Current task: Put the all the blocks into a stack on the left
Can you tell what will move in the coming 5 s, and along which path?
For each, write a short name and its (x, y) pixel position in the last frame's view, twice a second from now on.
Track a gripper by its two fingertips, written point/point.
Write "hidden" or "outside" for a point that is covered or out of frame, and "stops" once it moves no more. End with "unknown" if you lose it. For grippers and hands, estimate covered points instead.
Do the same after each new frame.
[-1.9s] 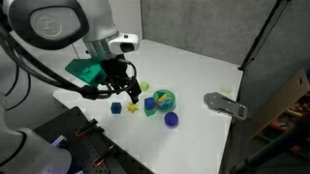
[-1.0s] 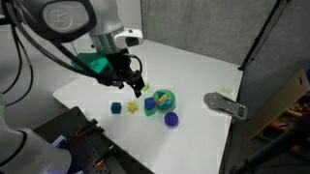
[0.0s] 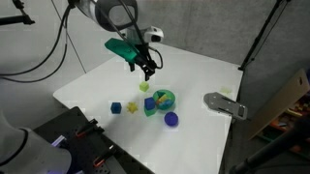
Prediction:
blue block: (150, 103) (150, 103) (150, 103) (150, 103) (150, 103) (150, 103) (149, 101) (149, 99) (148, 92) (147, 82) (146, 78)
gripper: (146, 81)/(133, 72) (149, 83)/(138, 74) (146, 89)/(136, 81) (144, 98)/(136, 89) (151, 103)/(143, 94) (153, 104)/(145, 96) (152, 105)/(146, 98) (151, 104)/(147, 100) (150, 94)/(146, 90) (149, 83)/(144, 80) (148, 77)/(142, 74)

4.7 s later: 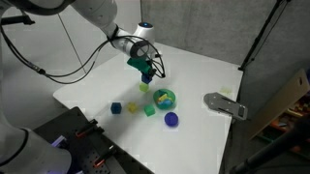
gripper: (149, 79)/(144, 76) (147, 77)/(141, 75) (146, 79)/(141, 78) (146, 80)/(140, 78) (146, 81)/(141, 79) (146, 82)/(141, 80) (148, 82)/(139, 79) (150, 79)/(140, 75) (151, 81)/(140, 76) (147, 93)/(137, 87) (146, 107)/(138, 99)

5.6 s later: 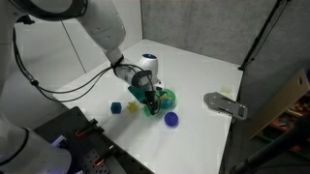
green block: (150, 110) (149, 110) (148, 111) (148, 109) (148, 102) (150, 87) (147, 80) (145, 72) (146, 74) stops
gripper: (152, 113)/(145, 104) (153, 113)/(146, 105) (152, 113)/(146, 106) (151, 112)/(147, 107) (149, 103)/(145, 99) (152, 87)/(147, 84) (152, 75)/(146, 73) (148, 72)/(142, 71) (149, 74)/(143, 73) stops

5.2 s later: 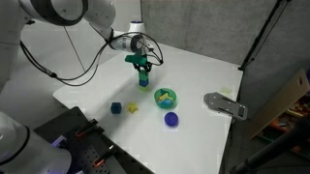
gripper: (147, 75)/(141, 74) (146, 76)/(141, 75) (147, 76)/(140, 75) (149, 74)/(138, 72) (147, 72)/(137, 69) (141, 77)/(130, 74) (133, 88)/(124, 83) (128, 95)/(119, 89) (127, 96)/(119, 90) (123, 100)/(116, 94) (122, 106)/(117, 100)

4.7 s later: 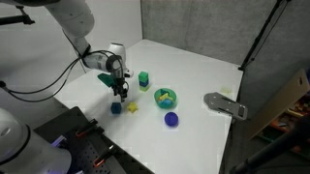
dark teal block: (116, 108) (116, 108) (116, 108) (116, 108) (116, 108) (118, 104) (122, 97) (126, 89) (129, 81) (133, 74) (140, 68)
gripper: (123, 102)/(116, 96) (122, 108)/(117, 101) (122, 110)/(117, 103) (121, 110)/(117, 103) (120, 110)/(118, 105) (122, 107)/(119, 103) (127, 99)/(123, 94) (131, 91)/(127, 87) (133, 81)/(128, 78) (138, 74)/(133, 71) (147, 68)/(141, 65)

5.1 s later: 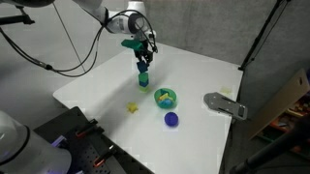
gripper: (148, 67)/(142, 65) (148, 66)/(142, 64) (147, 66)/(140, 64) (146, 64)/(139, 63) (148, 62)/(141, 62) (149, 61)/(142, 62) (148, 62)/(141, 64) (149, 65)/(141, 66) stops

